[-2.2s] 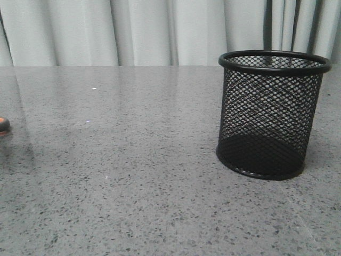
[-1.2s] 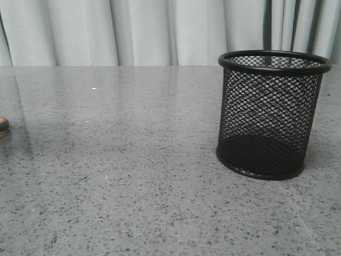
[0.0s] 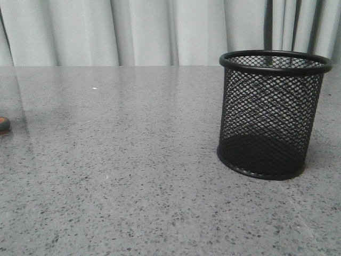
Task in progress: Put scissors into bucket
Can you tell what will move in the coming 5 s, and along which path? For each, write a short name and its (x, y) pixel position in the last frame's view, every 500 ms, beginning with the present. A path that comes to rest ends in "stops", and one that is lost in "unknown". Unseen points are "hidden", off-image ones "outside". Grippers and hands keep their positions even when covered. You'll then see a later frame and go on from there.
grey and orange scissors: (4, 125) (4, 125) (4, 125) (4, 125) (5, 124) (7, 108) (7, 81) hidden hidden hidden hidden

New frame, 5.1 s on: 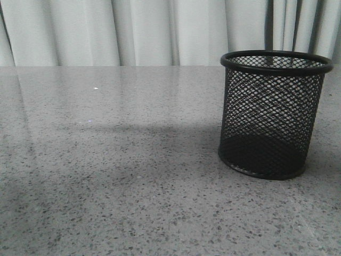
grey and orange scissors: hidden hidden hidden (308, 22) (279, 30) (261, 41) (294, 56) (304, 65) stops

